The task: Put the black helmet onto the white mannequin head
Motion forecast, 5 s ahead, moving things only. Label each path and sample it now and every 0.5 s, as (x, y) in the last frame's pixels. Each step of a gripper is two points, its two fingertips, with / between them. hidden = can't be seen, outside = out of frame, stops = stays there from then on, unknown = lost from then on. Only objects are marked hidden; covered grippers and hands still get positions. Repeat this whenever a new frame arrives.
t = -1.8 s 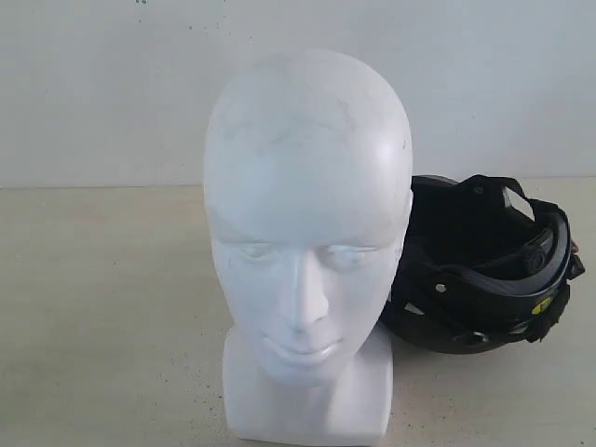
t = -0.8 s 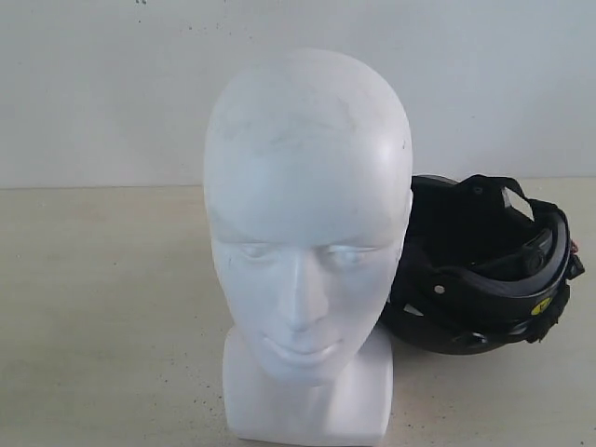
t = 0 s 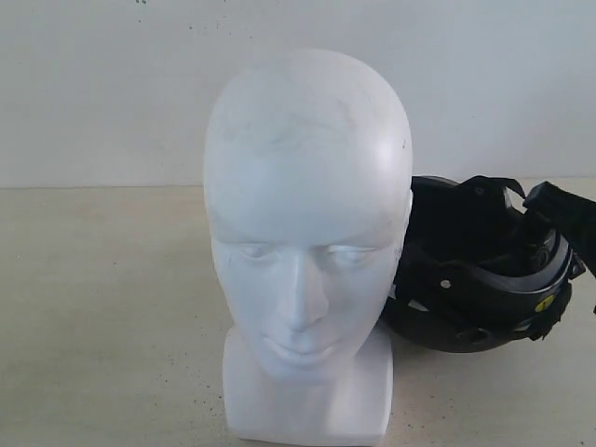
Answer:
black helmet with visor: (476, 264) (473, 264) (489, 272) (506, 280) (523, 312) (562, 347) (570, 359) (551, 359) (560, 338) (563, 346) (563, 347)
black robot gripper: (510, 237)/(542, 244) (521, 205)/(549, 261) (543, 199)/(567, 249) (564, 193)/(584, 237) outside outside outside (568, 303)/(594, 312) (534, 303)/(577, 315) (521, 347)/(573, 355) (508, 374)/(565, 375)

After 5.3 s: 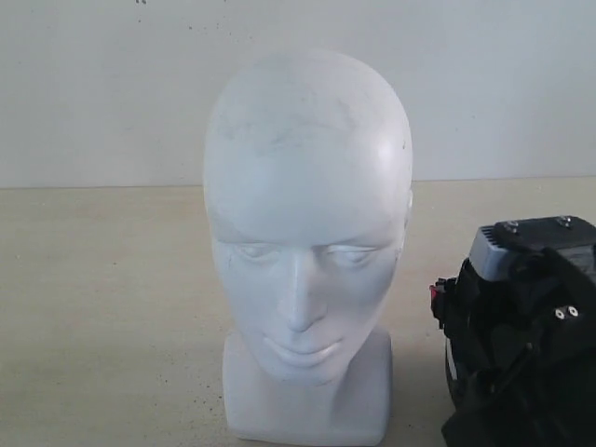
black helmet with visor: (563, 347) (561, 347) (555, 347) (553, 347) (554, 347) (553, 347) (559, 349) (583, 357) (592, 361) (591, 355) (594, 331)
black robot gripper: (494, 377)/(554, 372) (488, 377)/(548, 372) (470, 372)/(526, 366) (458, 371)/(509, 362) (451, 367)/(500, 358) (448, 363)/(486, 354) (462, 363)/(482, 354) (498, 363)/(515, 354) (529, 349)/(548, 332) (550, 326)/(573, 296) (577, 303)/(594, 265)

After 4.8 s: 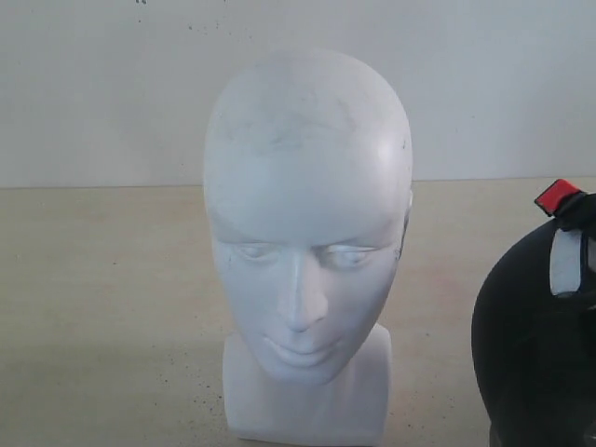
black helmet with visor: (594, 331) hidden hidden hidden hidden hidden hidden (182, 0) (188, 0) (216, 0) (234, 2)
black robot gripper: (577, 303)/(594, 265) outside outside outside outside outside outside outside outside (359, 0)/(335, 0) (367, 0)/(344, 0)

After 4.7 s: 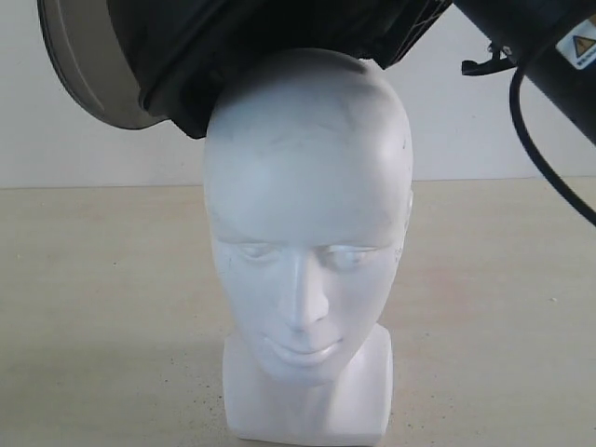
black helmet with visor: (228, 0) (237, 4) (246, 7) (255, 11) (263, 14) (279, 22) (286, 39) (293, 56) (300, 73) (299, 93) (298, 103)
black robot gripper: (359, 0)/(335, 0) (371, 0)/(348, 0) (384, 0)/(360, 0) (395, 0)/(371, 0) (405, 0)/(380, 0) (417, 0)/(391, 0) (427, 6)/(400, 31) (437, 11)/(408, 62) (447, 17)/(417, 93) (449, 65)/(420, 144) (451, 93)/(424, 172)

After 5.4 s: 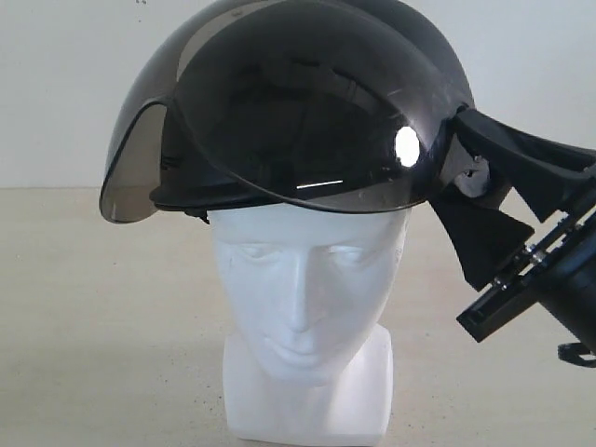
black helmet with visor: (300, 107) (301, 109) (303, 111) (304, 115) (303, 118) (293, 111) (316, 115) (325, 116) (328, 115) (329, 116) (332, 119)
black robot gripper: (458, 115)/(431, 191) (460, 118)/(432, 196) (463, 131)/(433, 207) (466, 146)/(434, 220) (468, 169)/(438, 233) (464, 209)/(445, 236) (461, 240)/(448, 255) (462, 238)/(448, 270) (486, 257)/(473, 294) outside outside

